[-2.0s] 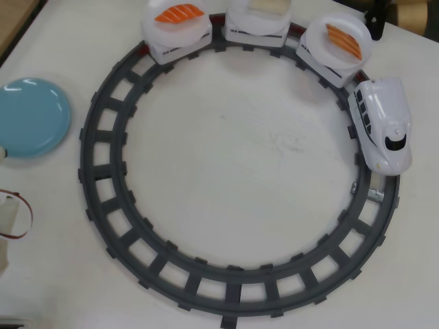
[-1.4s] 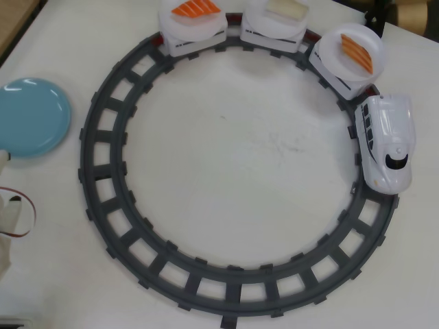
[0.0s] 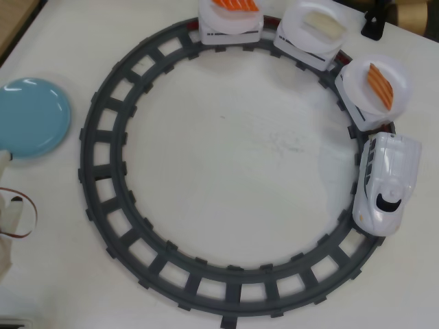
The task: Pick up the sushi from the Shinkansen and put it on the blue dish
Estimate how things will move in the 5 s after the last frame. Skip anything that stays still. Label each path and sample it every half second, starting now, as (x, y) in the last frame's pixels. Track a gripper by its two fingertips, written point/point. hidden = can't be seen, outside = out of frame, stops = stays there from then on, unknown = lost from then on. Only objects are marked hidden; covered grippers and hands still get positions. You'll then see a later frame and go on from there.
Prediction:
orange grilled-stripe sushi: (380, 86) (386, 100) (391, 114) (395, 128) (396, 143) (396, 158) (393, 172) (390, 187) (386, 201) (379, 215) (371, 228)
white-striped salmon sushi: (235, 3) (250, 3) (265, 5) (278, 8) (292, 12) (305, 18) (318, 25) (330, 32) (342, 40) (353, 50) (364, 60)
white squid sushi: (324, 25) (337, 33) (349, 42) (360, 52) (369, 63) (378, 76) (384, 89) (390, 103) (396, 116) (399, 131) (400, 146)
white Shinkansen toy locomotive: (386, 183) (383, 197) (378, 210) (371, 224) (363, 236) (352, 248) (340, 257) (327, 266) (314, 275) (299, 281) (282, 286)
train car with white plate: (372, 92) (379, 104) (386, 118) (391, 131) (394, 145) (395, 159) (392, 173) (389, 187) (385, 202) (379, 216) (371, 229)
train car with white plate: (311, 34) (323, 41) (334, 49) (346, 58) (355, 68) (364, 81) (372, 93) (379, 105) (386, 117) (391, 131) (394, 145)
train car with white plate: (230, 13) (245, 14) (259, 15) (272, 18) (285, 22) (298, 28) (310, 35) (323, 42) (335, 49) (346, 58) (355, 68)
white robot gripper: (12, 156)/(21, 199) (74, 152)/(68, 194) (118, 155)/(100, 196) (150, 168)/(125, 210) (173, 195)/(147, 230) (181, 207)/(154, 242) (174, 209)/(150, 248) (168, 210)/(145, 253) (172, 218)/(151, 264) (219, 251)/(197, 296) (247, 269)/(231, 317)

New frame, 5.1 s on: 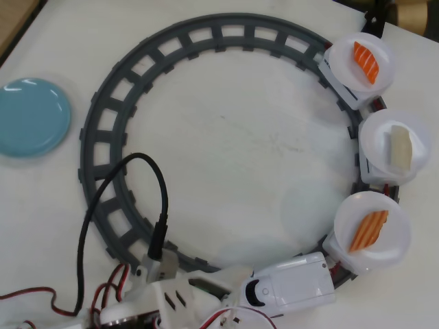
orange grilled-stripe sushi: (369, 231) (357, 243) (345, 254) (331, 263) (315, 269) (299, 276) (283, 281) (267, 284) (251, 286) (206, 260) (153, 228)
white-striped salmon sushi: (366, 62) (375, 75) (382, 88) (388, 103) (392, 117) (396, 132) (397, 147) (397, 162) (395, 175) (391, 187) (387, 198)
white squid sushi: (401, 149) (399, 166) (396, 181) (391, 196) (384, 211) (377, 225) (368, 238) (357, 250) (345, 261) (333, 268) (321, 275)
white Shinkansen toy locomotive: (279, 286) (260, 289) (240, 290) (223, 287) (206, 282) (190, 277) (174, 270) (160, 262) (148, 252) (139, 243) (131, 235)
train car with white plate: (369, 231) (358, 244) (346, 255) (332, 265) (317, 272) (302, 279) (286, 284) (269, 287) (254, 288) (239, 288) (225, 287)
train car with white plate: (394, 147) (395, 163) (393, 178) (388, 193) (382, 207) (376, 221) (367, 233) (357, 245) (347, 255) (336, 263) (325, 269)
train car with white plate: (357, 70) (366, 82) (375, 95) (382, 108) (387, 122) (391, 135) (393, 149) (394, 164) (393, 177) (389, 189) (386, 200)
white robot gripper: (252, 272)/(237, 320) (260, 275)/(254, 323) (272, 273)/(277, 322) (278, 274)/(288, 321) (273, 272)/(284, 319) (268, 271)/(280, 316) (263, 265)/(273, 311) (259, 257)/(263, 303) (248, 267)/(252, 298) (204, 245)/(209, 272) (151, 213)/(158, 239)

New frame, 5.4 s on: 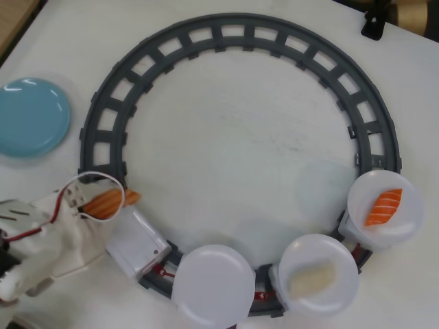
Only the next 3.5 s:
orange grilled-stripe sushi: (111, 202) (55, 163) (18, 122) (14, 117) (17, 119) stops
white-striped salmon sushi: (383, 208) (377, 221) (367, 234) (356, 246) (343, 256) (330, 266) (314, 272) (301, 278)
white squid sushi: (311, 280) (295, 286) (277, 289) (259, 291) (240, 290) (222, 288) (204, 283) (190, 279)
white Shinkansen toy locomotive: (125, 228) (117, 217) (110, 204) (105, 188) (102, 174) (99, 158) (98, 143) (98, 132)
train car with white plate: (213, 286) (197, 281) (180, 274) (165, 267) (151, 257) (138, 246) (127, 234) (118, 223)
train car with white plate: (316, 275) (301, 280) (285, 285) (268, 288) (250, 289) (231, 288) (213, 284) (200, 281)
train car with white plate: (383, 209) (376, 222) (366, 235) (356, 247) (344, 258) (331, 267) (316, 274) (303, 280)
white robot gripper: (109, 188)/(117, 213) (51, 151)/(58, 173) (14, 110)/(20, 134) (10, 106)/(18, 129) (8, 105)/(19, 130) (2, 102)/(9, 127) outside outside

